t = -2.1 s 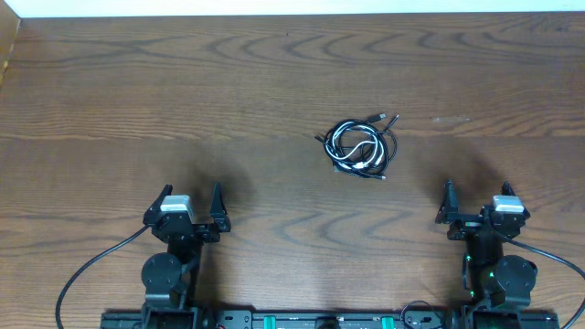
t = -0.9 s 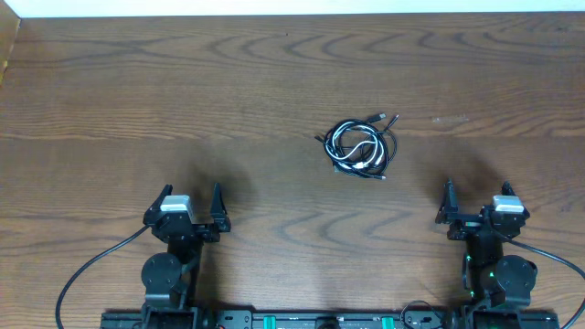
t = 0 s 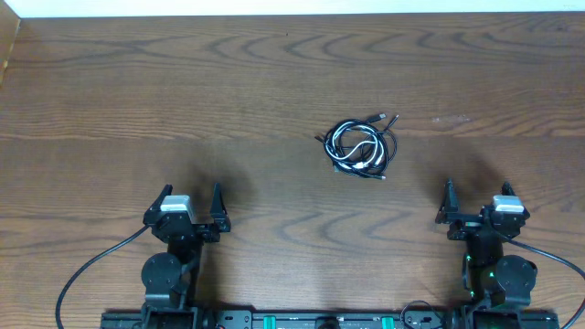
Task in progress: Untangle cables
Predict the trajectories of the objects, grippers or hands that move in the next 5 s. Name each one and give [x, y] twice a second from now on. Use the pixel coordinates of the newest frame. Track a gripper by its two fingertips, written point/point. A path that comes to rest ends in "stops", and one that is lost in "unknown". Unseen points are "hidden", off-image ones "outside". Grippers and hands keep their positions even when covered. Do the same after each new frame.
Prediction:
robot's left gripper: [171, 187]/[217, 185] [171, 187]/[217, 185] [168, 187]/[214, 183] [159, 172]/[209, 172] [148, 163]/[203, 165] [176, 122]/[226, 126] [243, 119]/[284, 119] [258, 134]/[300, 132] [281, 129]/[327, 131] [294, 120]/[338, 125] [300, 127]/[341, 131]

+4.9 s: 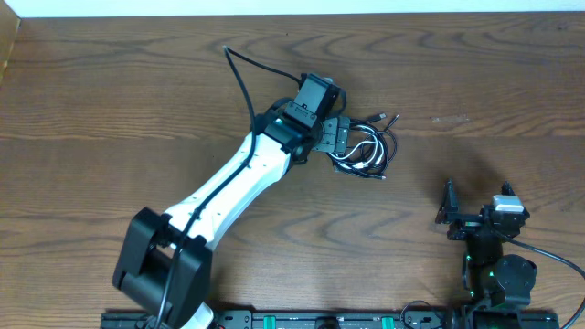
black cable: [361, 145] [361, 145] [361, 145] [360, 146] [353, 153] [333, 166] [326, 160] [322, 162] [318, 165] [314, 169] [314, 169]
white cable: [357, 148] [357, 148] [357, 148] [356, 149] [348, 156] [328, 167] [322, 159] [318, 161] [316, 165] [313, 169] [313, 169]
robot's left gripper: [299, 126]/[340, 131] [312, 134]/[352, 140] [308, 135]/[348, 143] [312, 141]/[341, 146] [315, 150]/[328, 151] [294, 161]/[295, 161] [296, 139]/[298, 139] [301, 135]/[315, 141] [300, 134]/[317, 141] [295, 146]/[311, 149] [292, 161]/[307, 140]

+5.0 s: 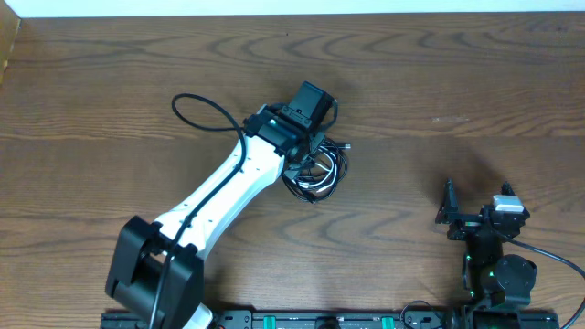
black cable: [314, 169] [314, 169] [314, 169] [314, 169] [314, 169] [299, 158] [327, 159] [320, 173] [310, 152] [297, 79] [276, 168]
white cable: [313, 169] [313, 169] [313, 169] [313, 169] [312, 169] [297, 160] [330, 155] [317, 173] [307, 153] [301, 78] [273, 158]
robot's left gripper: [292, 161]/[307, 140] [302, 176]/[310, 154] [304, 180]/[311, 162] [310, 173]/[314, 160] [310, 166]/[311, 165] [304, 138]/[305, 137] [330, 119]/[331, 119] [296, 155]/[298, 155] [281, 158]/[283, 158] [272, 66]/[275, 66] [281, 90]/[283, 90]

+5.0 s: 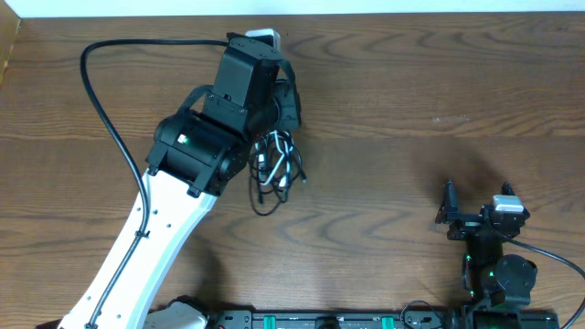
black cable: [276, 168] [308, 134] [296, 153] [303, 163] [320, 173] [329, 180] [331, 184] [332, 188] [338, 190] [347, 192] [356, 193]
white cable: [273, 158] [309, 132] [296, 147] [304, 156] [322, 168] [333, 176] [335, 179] [338, 182] [345, 183] [355, 182] [365, 181]
robot's left gripper: [281, 90]/[283, 90] [283, 96]/[285, 96] [286, 100]/[288, 99] [306, 111]/[308, 110] [332, 127]/[334, 126] [348, 138]/[350, 138] [352, 140]/[354, 141] [358, 146]/[360, 146] [360, 154]/[361, 154] [287, 154]/[289, 154] [285, 140]/[286, 140]
robot's right gripper: [449, 182]/[501, 184] [449, 182]/[501, 184] [438, 181]/[474, 185] [431, 182]/[457, 182] [397, 166]/[416, 162] [370, 170]/[381, 173] [349, 172]/[359, 178] [346, 167]/[356, 174] [360, 164]/[360, 164] [388, 151]/[388, 151] [397, 160]/[397, 160]

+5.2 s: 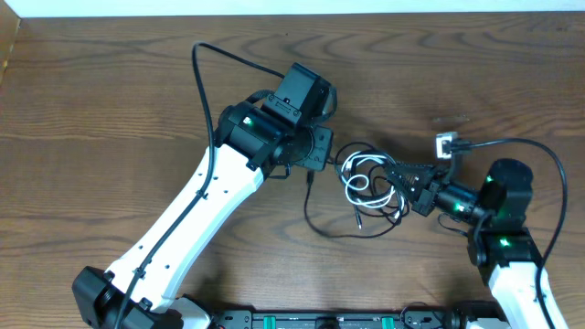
black cable: [360, 194] [358, 205] [357, 211] [354, 216] [351, 220] [350, 222] [350, 223] [347, 219] [341, 211] [325, 212] [315, 215]
white cable: [369, 181] [369, 194] [371, 200] [368, 206] [364, 210] [363, 211] [363, 212] [360, 207] [354, 198] [334, 197] [324, 200]
robot's left gripper: [312, 147]/[315, 148] [319, 164]/[323, 167] [320, 154]/[330, 163] [325, 170]/[334, 178] [325, 173]/[333, 182] [323, 181]/[330, 190] [330, 188]/[335, 195] [330, 189]/[331, 190] [327, 179]/[327, 180] [319, 170]/[320, 171] [320, 171]/[321, 171]
robot's right gripper: [387, 168]/[387, 168] [386, 176]/[386, 176] [386, 186]/[386, 185] [379, 191]/[379, 191] [376, 193]/[376, 193] [376, 193]/[376, 193] [376, 193]/[376, 193] [376, 193]/[376, 193] [376, 189]/[376, 187] [378, 167]/[384, 161] [352, 178]/[357, 178]

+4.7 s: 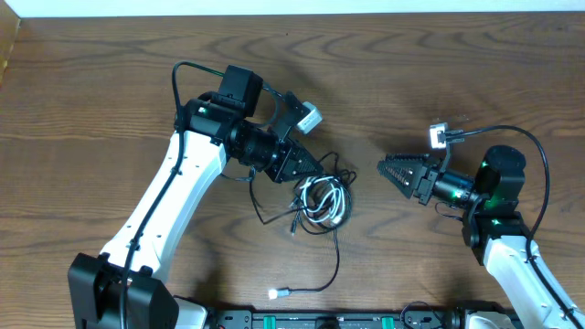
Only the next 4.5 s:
black cable: [315, 215] [315, 216] [315, 221] [316, 224] [325, 219] [332, 217] [339, 218] [343, 221] [344, 222] [347, 221]
white cable: [323, 199] [324, 200] [327, 205] [330, 207] [340, 200] [350, 196] [358, 198] [360, 200] [360, 200] [365, 199]
robot's left gripper: [319, 171]/[320, 171] [320, 171]/[321, 171] [325, 175]/[326, 176] [331, 182]/[332, 182] [321, 178]/[322, 179] [311, 169]/[327, 175] [330, 181]/[348, 187] [335, 191]/[350, 195] [333, 187]/[347, 189] [338, 191]/[348, 193]
robot's right gripper: [379, 165]/[385, 160] [340, 186]/[346, 191] [332, 176]/[337, 184] [327, 178]/[330, 186] [324, 182]/[324, 182] [344, 173]/[344, 173] [357, 172]/[357, 172] stops

